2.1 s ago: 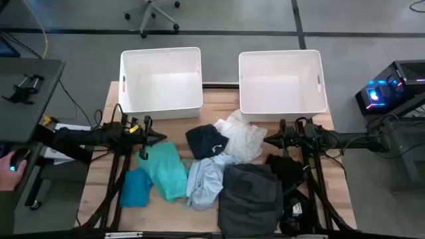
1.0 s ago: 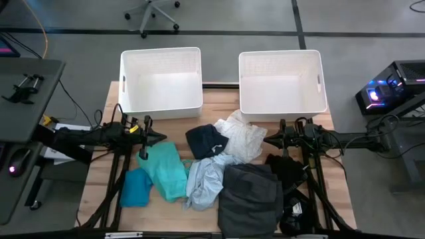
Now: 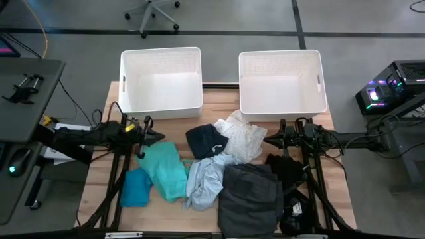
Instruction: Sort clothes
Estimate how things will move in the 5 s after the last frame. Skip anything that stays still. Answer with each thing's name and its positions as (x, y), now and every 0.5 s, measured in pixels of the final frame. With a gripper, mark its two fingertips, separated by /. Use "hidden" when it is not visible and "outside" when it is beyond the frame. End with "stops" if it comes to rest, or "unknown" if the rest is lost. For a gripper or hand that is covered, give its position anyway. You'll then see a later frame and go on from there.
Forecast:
turquoise garment: (164, 171) (164, 171) (164, 171) (164, 171) (164, 171) (166, 171) (167, 158) (162, 94) (160, 71) (173, 90) (173, 90)
robot's left gripper: (165, 137)/(165, 137) (162, 158)/(162, 158) (170, 181)/(169, 184) (170, 177)/(166, 188) (174, 169)/(173, 180) (176, 178)/(176, 179) (178, 164)/(178, 165) (165, 77)/(165, 78) (164, 53)/(166, 55) (163, 64)/(168, 71) (167, 85)/(169, 91)

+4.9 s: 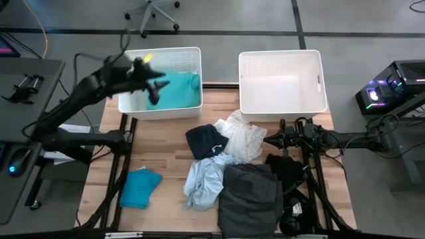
black garment: (286, 173) (286, 173) (286, 173) (286, 173) (286, 173) (286, 173) (286, 172) (285, 171) (264, 137) (282, 88) (275, 92)
robot's left gripper: (166, 75)/(170, 82) (174, 122)/(173, 127) (182, 135)/(182, 139) (183, 141)/(183, 145) (190, 148)/(191, 152) (192, 142)/(193, 146) (193, 144)/(193, 147) stops
robot's right gripper: (263, 140)/(263, 140) (263, 140)/(263, 140) (263, 140)/(263, 140) (273, 146)/(273, 146) (269, 162)/(269, 162) (277, 164)/(277, 162) (283, 170)/(287, 161) (284, 170)/(285, 169) (275, 131)/(275, 131) (297, 73)/(297, 73) (280, 87)/(282, 84)

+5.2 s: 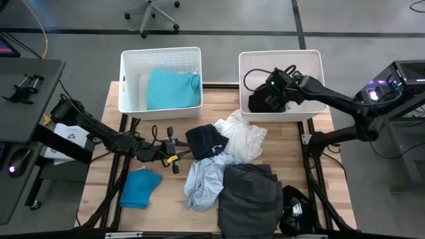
light blue shirt: (209, 180) (209, 180) (209, 180) (209, 180) (209, 180) (209, 180) (209, 182) (206, 181) (199, 179) (176, 109) (168, 82)
robot's left gripper: (194, 146)/(195, 149) (194, 146)/(195, 149) (194, 146)/(195, 149) (196, 149)/(196, 153) (214, 164)/(214, 168) (213, 166)/(211, 178) (212, 174)/(208, 185) (202, 189)/(201, 190) (198, 171)/(197, 172) (165, 100)/(166, 101) (144, 25)/(145, 26)
robot's right gripper: (278, 91)/(282, 87) (273, 96)/(278, 90) (258, 130)/(261, 123) (253, 176)/(255, 170) (252, 181)/(254, 175) (251, 176)/(252, 170) (250, 174)/(252, 168) (249, 174)/(251, 168) (249, 172)/(251, 166) (248, 170)/(251, 164) (247, 166)/(250, 160)

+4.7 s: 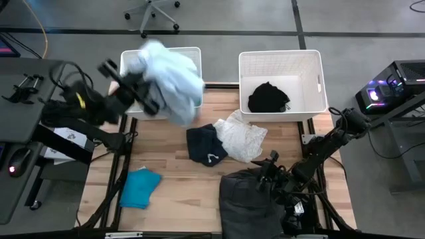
black garment with white label: (296, 210) (296, 210) (296, 210) (296, 210) (296, 210) (296, 210) (296, 210) (296, 210) (294, 205) (289, 181) (269, 153)
robot's left gripper: (153, 67)/(154, 68) (150, 27)/(151, 28) (169, 81)/(170, 82) (174, 95)/(176, 99) (172, 85)/(177, 90) (189, 101)/(191, 108) (198, 123)/(199, 130) (198, 128)/(200, 135) (203, 133)/(204, 140) (208, 143)/(208, 150) (216, 148)/(216, 155)
robot's right gripper: (248, 168)/(250, 162) (247, 166)/(250, 161) (247, 166)/(250, 161) (247, 166)/(250, 161) (249, 177)/(251, 170) (280, 192)/(282, 186) (296, 201)/(300, 196) (292, 206)/(298, 199) (290, 201)/(291, 199) (288, 169)/(289, 169) (265, 154)/(265, 153)

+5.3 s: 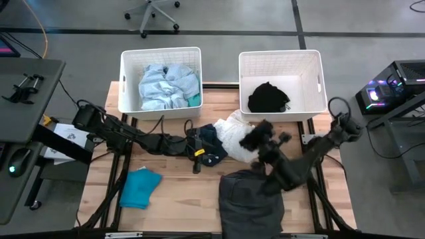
black garment with white label: (256, 136) (283, 89) (271, 93) (269, 95) (270, 85) stops
robot's left gripper: (216, 148)/(216, 156) (216, 148)/(216, 156) (217, 148)/(217, 155) (217, 148)/(217, 155) (217, 147)/(217, 155) (217, 147)/(217, 155) (217, 145)/(217, 152) (213, 144)/(215, 152) (235, 149)/(234, 157) (243, 137)/(243, 149) (238, 145)/(238, 152)
robot's right gripper: (258, 134)/(258, 134) (288, 81)/(288, 81) (279, 85)/(279, 85) (273, 92)/(279, 87) (265, 94)/(272, 89) (248, 129)/(253, 120) (236, 174)/(236, 164) (229, 175)/(230, 165) (242, 169)/(244, 158) (246, 170)/(249, 159) (246, 170)/(249, 159)

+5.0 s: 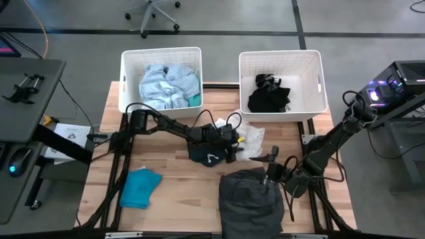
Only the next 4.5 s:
white patterned garment: (240, 137) (230, 125) (219, 114) (197, 87) (170, 61) (167, 71) (170, 81) (171, 83) (172, 88) (173, 97)
white plastic basket: (161, 83) (161, 83) (161, 83) (161, 83) (161, 83) (161, 83) (161, 83) (161, 83) (161, 85) (163, 94)
robot's left gripper: (238, 145)/(238, 152) (238, 152)/(237, 153) (228, 112)/(228, 114) (189, 63)/(191, 65) (152, 15)/(154, 17) (176, 89)/(176, 90) (176, 97)/(177, 99) (176, 68)/(179, 71) (174, 88)/(176, 90) (182, 86)/(183, 88)

